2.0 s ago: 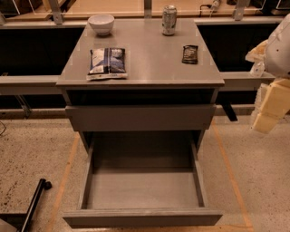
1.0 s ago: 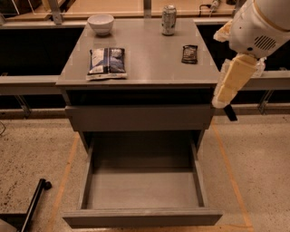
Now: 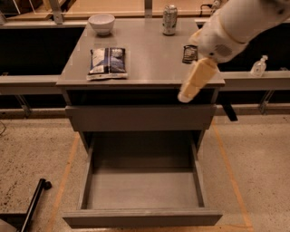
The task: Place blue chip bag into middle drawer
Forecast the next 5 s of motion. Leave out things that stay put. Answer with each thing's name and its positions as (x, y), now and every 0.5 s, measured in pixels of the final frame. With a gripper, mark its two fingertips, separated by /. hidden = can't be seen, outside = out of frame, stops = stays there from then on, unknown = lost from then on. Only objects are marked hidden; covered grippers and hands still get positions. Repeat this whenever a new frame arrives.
robot gripper: (183, 99)/(189, 41) (152, 92)/(165, 44) (141, 91)/(156, 46) (135, 91)/(152, 49) (125, 86)/(146, 51) (121, 83)/(143, 50) (118, 81)/(141, 52) (113, 76)/(138, 50) (107, 70)/(135, 49) (101, 70)/(128, 51) (96, 71)/(121, 53)

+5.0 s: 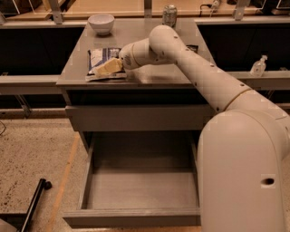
blue chip bag: (106, 64) (105, 62) (108, 57) (114, 56) (122, 63) (130, 71) (137, 87) (145, 113) (147, 124) (144, 131) (142, 137)
robot gripper: (96, 71)/(121, 53) (97, 69)/(111, 59) (102, 62)/(111, 56) (110, 58)/(116, 54) (119, 66)/(126, 60) (129, 74)/(135, 67) (135, 91)/(143, 84) (144, 115)/(151, 109) (146, 125)/(153, 120) (143, 132)/(150, 127) (140, 139)/(146, 134)

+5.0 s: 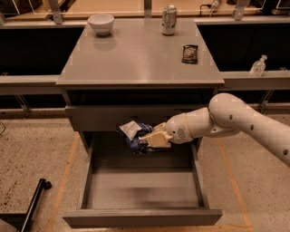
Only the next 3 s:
blue chip bag: (142, 137) (147, 149) (150, 152) (146, 161) (143, 174) (145, 184) (145, 195)
robot gripper: (140, 139)/(146, 134) (145, 151)/(151, 146) (147, 153)/(153, 149) (144, 162)/(149, 157) (141, 174)/(145, 169) (142, 184)/(146, 176) (140, 191)/(149, 177)

